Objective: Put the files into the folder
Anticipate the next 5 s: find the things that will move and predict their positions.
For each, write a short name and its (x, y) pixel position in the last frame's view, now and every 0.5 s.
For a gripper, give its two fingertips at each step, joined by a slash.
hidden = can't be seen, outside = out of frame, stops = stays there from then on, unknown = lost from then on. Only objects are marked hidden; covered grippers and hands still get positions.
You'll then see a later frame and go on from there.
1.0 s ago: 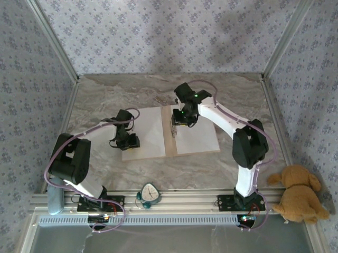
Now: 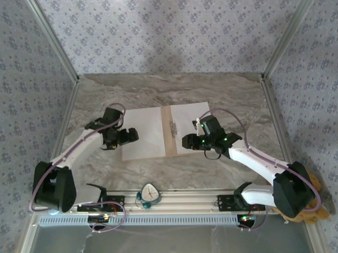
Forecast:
tan folder with white pages: (170, 131) (170, 131) (170, 131) (170, 131) (170, 131) (170, 131) (171, 129) (172, 129) (172, 128) (168, 129) (160, 132)
robot's left gripper: (118, 144)/(135, 138) (117, 162)/(130, 154) (120, 164)/(128, 158) (122, 161)/(129, 156) (122, 163)/(129, 157) (123, 160)/(129, 156) (126, 155)/(131, 152) (128, 151)/(133, 148) (131, 147)/(134, 145) (128, 141)/(129, 140) (122, 132)/(123, 131)
robot's right gripper: (182, 143)/(189, 143) (169, 149)/(175, 149) (164, 148)/(170, 148) (164, 149)/(170, 149) (163, 148)/(169, 148) (164, 149)/(170, 149) (164, 149)/(170, 149) (164, 149)/(170, 149) (163, 148)/(169, 149) (160, 135)/(170, 137) (180, 120)/(190, 123)

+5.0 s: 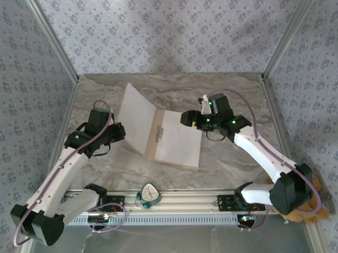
tan folder with white pages: (160, 132) (164, 132) (174, 130) (179, 128) (181, 126) (181, 124) stops
robot's left gripper: (122, 131)/(123, 131) (133, 128)/(133, 128) (156, 131)/(156, 131) (184, 139)/(185, 140) (195, 141)/(195, 141) (193, 135)/(197, 137) (196, 133)/(205, 137) (194, 127)/(209, 132) (163, 111)/(184, 116) (100, 123)/(121, 121) (83, 140)/(102, 134)
robot's right gripper: (180, 120)/(190, 123) (198, 127)/(208, 132) (210, 126)/(220, 133) (219, 129)/(228, 136) (225, 133)/(233, 142) (224, 134)/(231, 143) (223, 134)/(231, 143) (224, 134)/(232, 143) (218, 121)/(230, 127) (224, 118)/(241, 124) (228, 122)/(246, 125)

